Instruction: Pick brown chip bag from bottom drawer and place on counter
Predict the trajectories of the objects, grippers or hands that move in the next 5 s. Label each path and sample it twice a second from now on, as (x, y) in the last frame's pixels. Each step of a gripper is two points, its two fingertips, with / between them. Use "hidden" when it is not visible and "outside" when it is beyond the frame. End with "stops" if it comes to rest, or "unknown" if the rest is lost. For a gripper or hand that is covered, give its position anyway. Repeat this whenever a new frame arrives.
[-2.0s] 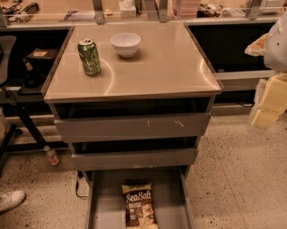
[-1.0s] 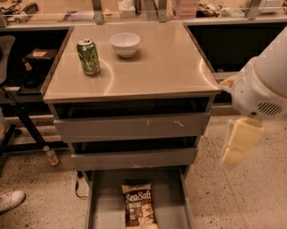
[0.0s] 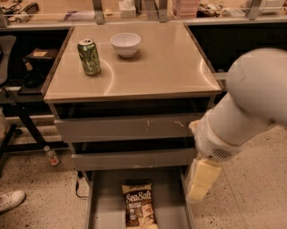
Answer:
robot gripper with yellow fingers: (192, 201)/(190, 126) (176, 208)/(176, 141) (160, 215)/(161, 156) (148, 219)/(153, 166) (138, 221)/(146, 177) (137, 223)/(146, 179) (138, 227)/(146, 190) (135, 227)/(144, 201) (132, 227)/(143, 206) (130, 227)/(142, 207) (129, 226)/(141, 205)

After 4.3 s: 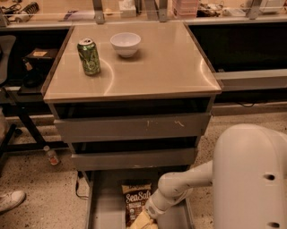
robot gripper with yellow fingers: (131, 227)/(142, 207) (129, 227)/(141, 206) (128, 225)/(140, 204) (126, 223)/(139, 202) (125, 218)/(137, 198) (126, 213)/(139, 195) (130, 212)/(143, 195) (129, 215)/(143, 199) (131, 216)/(142, 204) (135, 214)/(141, 209) (136, 213)/(139, 211)

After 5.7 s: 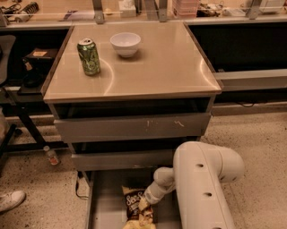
brown chip bag: (139, 209) (149, 204) (158, 200) (161, 200) (170, 201) (174, 198) (179, 196) (186, 191) (188, 187) (189, 182) (187, 173)
robot gripper with yellow fingers: (140, 210)/(143, 208) (149, 202)/(152, 201) (158, 196)/(161, 195) (161, 196)/(164, 195) (169, 197)/(172, 195) (173, 193)/(176, 191) (178, 191)/(182, 190) (185, 185)/(189, 183) (187, 181)/(191, 179) (187, 177)/(191, 175) (184, 166)/(189, 164)

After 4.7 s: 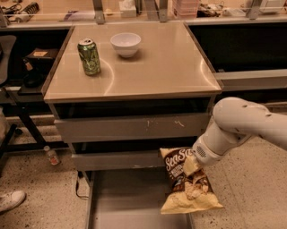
brown chip bag: (188, 181) (187, 169) (187, 164) (190, 155) (197, 130) (199, 116) (200, 102) (198, 87) (188, 71) (174, 61) (167, 57)
robot gripper with yellow fingers: (186, 175)/(191, 173) (183, 161)/(189, 160) (183, 156)/(189, 155) (186, 147)/(192, 146) (193, 122)/(199, 121) (194, 108)/(200, 107) (196, 93)/(201, 93) (193, 78)/(199, 78) (183, 62)/(189, 62) (168, 54)/(174, 54) (161, 50)/(167, 50)

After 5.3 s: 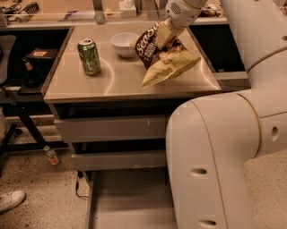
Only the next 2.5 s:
brown chip bag: (164, 55) (165, 56) (165, 57) (164, 58) (164, 59) (165, 61)
robot gripper with yellow fingers: (158, 48)/(164, 48) (159, 50)/(165, 49) (160, 51)/(165, 50) (159, 52)/(165, 52) (159, 52)/(165, 52) (149, 51)/(177, 49)

